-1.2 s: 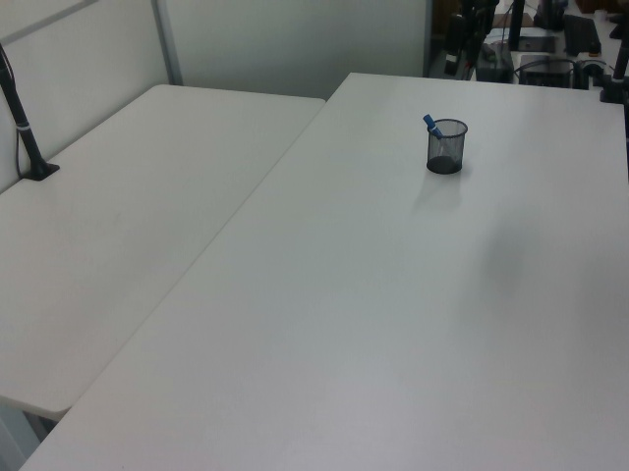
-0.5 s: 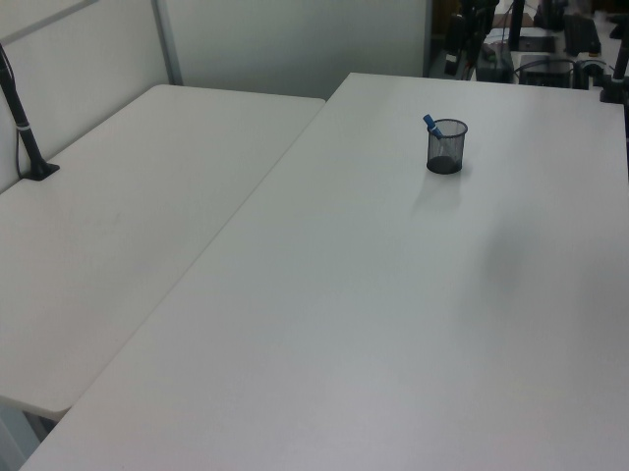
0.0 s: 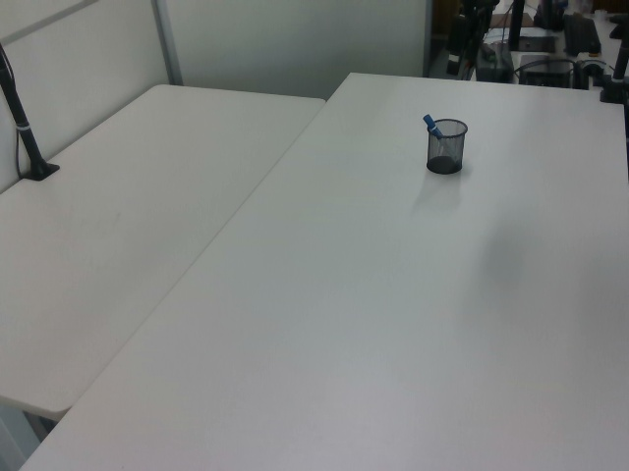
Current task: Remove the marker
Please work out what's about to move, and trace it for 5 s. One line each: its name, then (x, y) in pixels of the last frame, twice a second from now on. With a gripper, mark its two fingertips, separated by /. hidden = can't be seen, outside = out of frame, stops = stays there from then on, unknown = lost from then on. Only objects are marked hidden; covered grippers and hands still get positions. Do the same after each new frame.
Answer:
blue and white marker: (441, 141) (441, 141) (441, 141) (441, 141) (441, 141) (442, 142) (443, 142) (445, 136) (463, 103) (470, 115) (463, 183)
gripper: (469, 60)/(453, 74) (474, 49)/(469, 66) (466, 57)/(457, 75) (432, 95)/(420, 113) (432, 103)/(424, 114) (428, 112)/(420, 126) (425, 120)/(422, 124) (425, 117)/(422, 120) (439, 76)/(436, 80) (444, 80)/(442, 83) (430, 176)/(427, 179)

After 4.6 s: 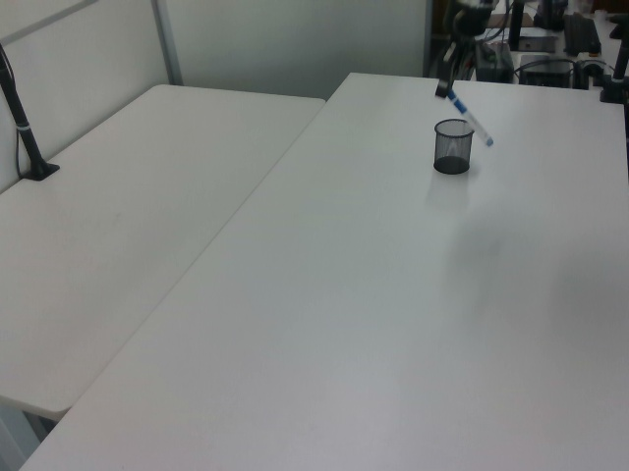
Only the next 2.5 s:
blue and white marker: (471, 119) (462, 193) (452, 235) (447, 244) stops
gripper: (443, 92)/(440, 95) (429, 185)/(426, 189) (420, 218)/(417, 223) (424, 202)/(407, 225) (433, 148)/(412, 170) (487, 71)/(462, 88)

